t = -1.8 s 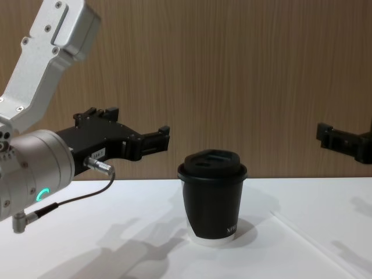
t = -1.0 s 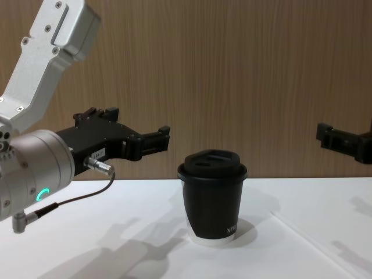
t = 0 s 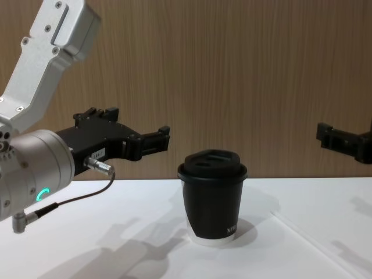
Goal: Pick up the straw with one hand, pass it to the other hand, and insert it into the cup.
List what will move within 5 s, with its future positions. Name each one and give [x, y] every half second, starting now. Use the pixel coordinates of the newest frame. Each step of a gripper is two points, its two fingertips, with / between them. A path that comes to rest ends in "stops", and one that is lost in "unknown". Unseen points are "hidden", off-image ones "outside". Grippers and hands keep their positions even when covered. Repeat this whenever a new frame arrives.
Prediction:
right gripper: [322, 131]/[371, 119] [323, 123]/[371, 112] [328, 133]/[371, 123] [323, 167]/[371, 156] [316, 200]/[371, 186] [307, 216]/[356, 199] [309, 228]/[356, 209] [314, 241]/[360, 221] [315, 251]/[360, 230] [317, 255]/[362, 235] [322, 256]/[356, 242]

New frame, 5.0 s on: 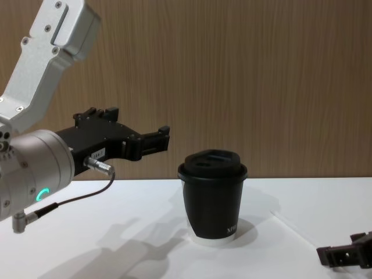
white straw: [317, 246] [314, 246] [314, 239] [322, 224] [329, 209] [344, 155] [355, 97] [356, 70] [357, 43] [344, 41] [331, 38]
left gripper: [165, 135]/[114, 114] [165, 135]/[114, 114] [165, 135]/[114, 114] [165, 135]/[114, 114] [165, 135]/[114, 114] [165, 135]/[114, 114] [183, 114]/[132, 93] [201, 71]/[147, 60] [218, 28]/[162, 27] [220, 18]/[172, 27] [222, 7]/[181, 26]
right gripper: [322, 256]/[356, 242] [329, 256]/[346, 249] [336, 250]/[342, 247] [342, 235]/[348, 232] [348, 219]/[354, 217] [362, 164]/[367, 163] [371, 109]/[371, 108] outside outside outside outside

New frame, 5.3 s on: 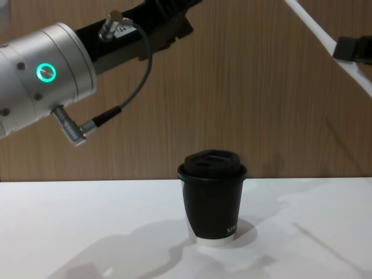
white straw: [323, 37] [308, 41] [304, 49] [304, 62] [304, 65] [304, 67] [303, 67] [303, 65] [299, 59] [278, 48] [245, 42]
left gripper: [224, 0]/[187, 26] [243, 0]/[206, 37] [258, 0]/[223, 40] [268, 0]/[237, 38] [274, 0]/[248, 28] [279, 0]/[260, 18] [277, 0]/[264, 10] [273, 0]/[265, 3] [267, 0]/[262, 0] [249, 0]/[245, 0] [226, 0]/[222, 0]
right gripper: [338, 48]/[342, 49] [319, 50]/[323, 51] [313, 56]/[317, 58] [312, 66]/[316, 67] [311, 68]/[315, 69] [310, 70]/[314, 72] [308, 70]/[316, 72] [305, 70]/[319, 73] [296, 66]/[340, 72] [289, 63]/[364, 73] [286, 63]/[366, 74]

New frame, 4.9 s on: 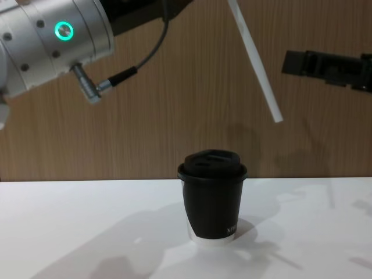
white straw: [249, 42] [231, 42] [213, 43] [197, 50] [180, 57] [185, 60] [191, 66] [193, 70] [194, 74] [195, 78] [194, 83]
left gripper: [228, 0]/[224, 0] [220, 0]/[215, 0] [211, 0]/[205, 0] [197, 0]/[191, 0] [184, 0]/[177, 0] [188, 1]/[181, 2] [194, 8]/[187, 9] [197, 13]/[191, 14] [199, 20]/[193, 20] [200, 24]/[193, 24] [199, 30]/[192, 30]
right gripper: [287, 62]/[366, 73] [285, 69]/[366, 79] [283, 76]/[366, 85] [281, 79]/[363, 87] [278, 82]/[360, 89] [280, 83]/[362, 90] [282, 87]/[364, 94] [285, 95]/[366, 100] [284, 99]/[365, 104] [281, 100]/[362, 104] [277, 99]/[358, 103]

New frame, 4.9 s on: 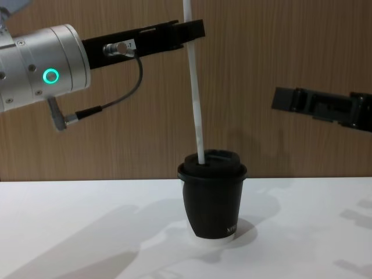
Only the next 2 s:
white straw: [194, 82] [194, 87] [195, 103] [195, 119] [196, 131]
left gripper: [199, 29]/[192, 29] [199, 35]/[192, 35] [206, 43]/[185, 44] [212, 50]/[177, 54] [218, 55]/[171, 61]
right gripper: [277, 98]/[358, 103] [277, 101]/[359, 105] [279, 103]/[361, 108] [281, 106]/[362, 111] [282, 109]/[364, 113]

